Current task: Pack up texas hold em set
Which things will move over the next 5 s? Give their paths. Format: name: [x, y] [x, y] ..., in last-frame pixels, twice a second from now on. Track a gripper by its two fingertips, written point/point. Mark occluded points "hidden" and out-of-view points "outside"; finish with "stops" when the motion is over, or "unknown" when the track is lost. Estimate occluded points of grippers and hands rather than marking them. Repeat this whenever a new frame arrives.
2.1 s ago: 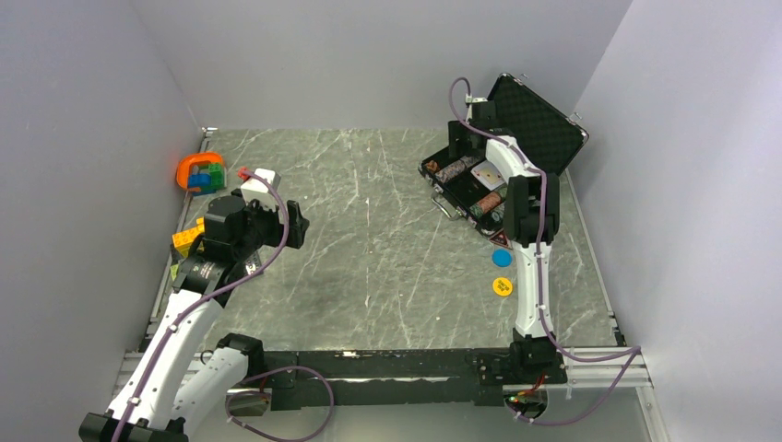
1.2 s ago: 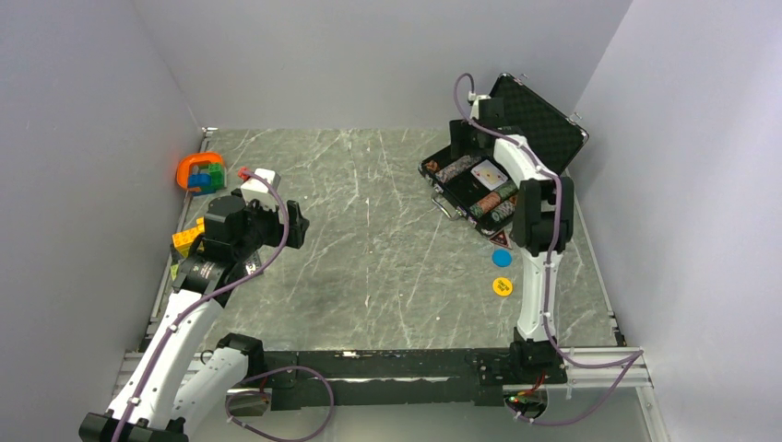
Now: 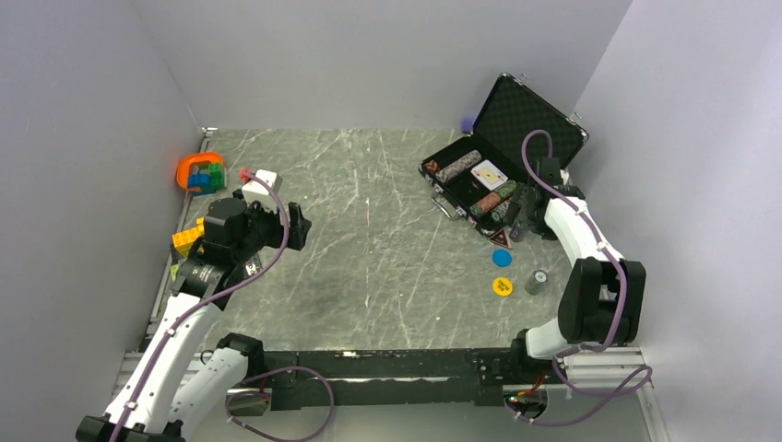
purple poker chip stack: [519, 230] [519, 230] [519, 230] [519, 230] hidden hidden hidden hidden hidden [451, 155] [451, 155]
robot's right gripper: [513, 225]/[542, 236] [511, 225]/[535, 234] [512, 228]/[530, 234] [517, 230]/[531, 234] [493, 181]/[508, 183] [448, 152]/[461, 149] [445, 148]/[457, 142] [451, 153]/[462, 148] [452, 152]/[462, 146] [444, 144]/[470, 135] [452, 135]/[478, 133]

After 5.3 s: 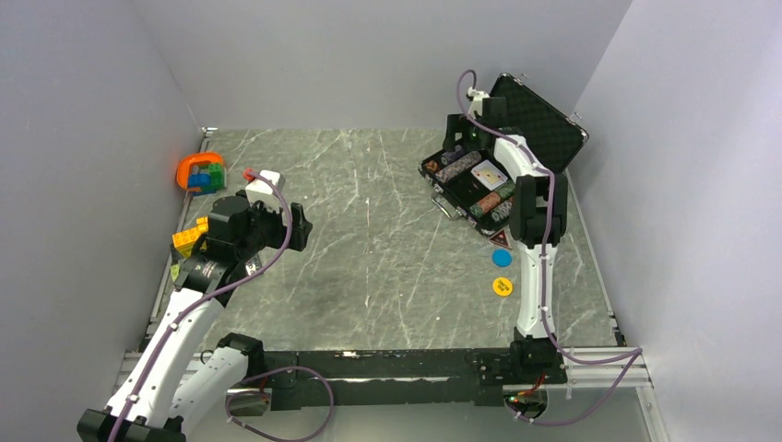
robot's right gripper: [444, 146]/[469, 144] [440, 151]/[464, 149] [434, 158]/[455, 153] [432, 160]/[453, 155] [430, 161]/[451, 157] [433, 157]/[461, 155] [445, 176]/[479, 175] [506, 227]/[539, 239] [528, 247]/[558, 269] [533, 261]/[558, 286] [534, 273]/[545, 287]

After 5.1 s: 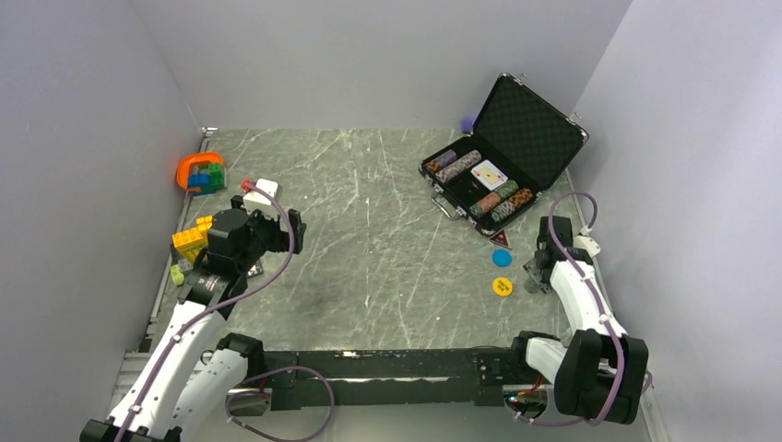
robot's left gripper: [268, 215]/[304, 223] [265, 211]/[302, 218] [262, 185]/[301, 192] stops
robot's right gripper: [536, 275]/[543, 284] [536, 266]/[546, 278] [523, 227]/[535, 235] [469, 157]/[483, 160] [459, 132]/[472, 133] [467, 137]/[479, 136] [462, 141]/[473, 139] [462, 138]/[472, 135] [462, 138]/[472, 135] [455, 124]/[478, 117] [453, 128]/[470, 125]

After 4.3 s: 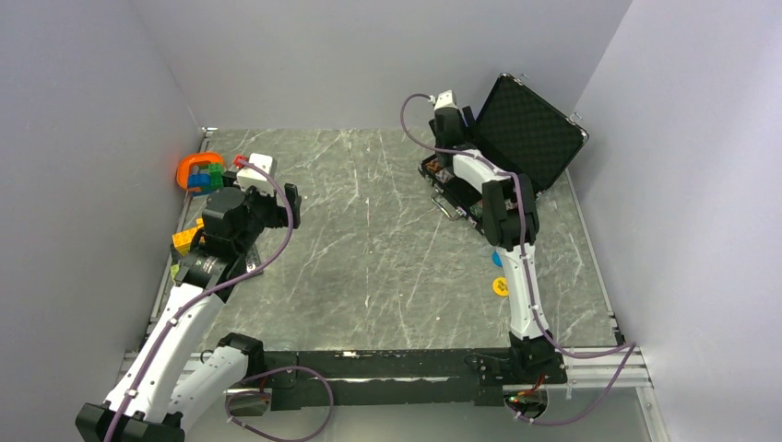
robot's right gripper: [456, 137]/[477, 130] [453, 113]/[474, 109] [456, 148]/[468, 147] [451, 146]/[459, 146] [458, 149]/[466, 148] [452, 147]/[469, 146] [454, 158]/[479, 157] [462, 169]/[492, 174] [484, 241]/[515, 247] [495, 255]/[521, 262] [492, 256]/[516, 263]

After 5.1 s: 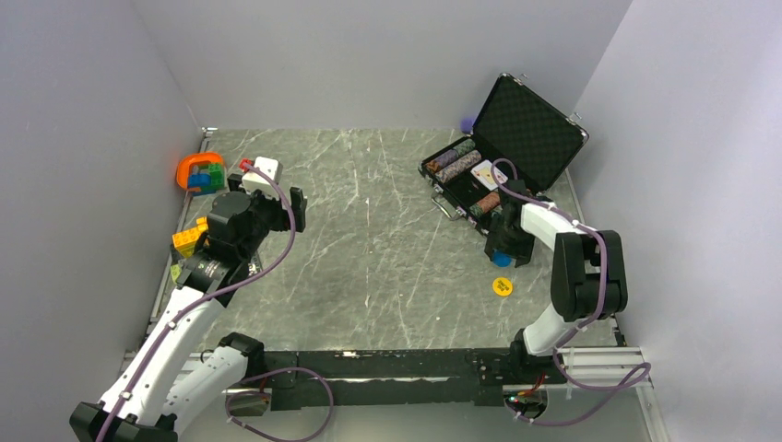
blue round button: [501, 258] [503, 258] [505, 258] [505, 258] [505, 260] [505, 254] [498, 205] [477, 183] [471, 190] stops
robot's right gripper: [493, 258]/[515, 265] [494, 257]/[514, 263] [495, 254]/[515, 260] [495, 255]/[512, 261] [496, 255]/[512, 261] [498, 259]/[515, 264] [489, 195]/[506, 200] [467, 181]/[483, 184] [464, 190]/[480, 193] [461, 196]/[476, 198] [462, 196]/[477, 198]

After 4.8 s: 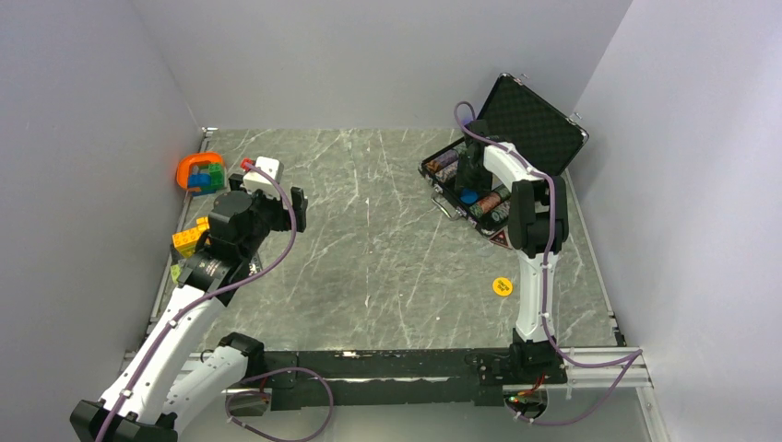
robot's right gripper: [462, 196]/[477, 198] [462, 196]/[477, 198] [457, 194]/[479, 197] [458, 180]/[483, 183] [477, 212]/[505, 216] [490, 271]/[518, 280] [489, 278]/[514, 289] stops

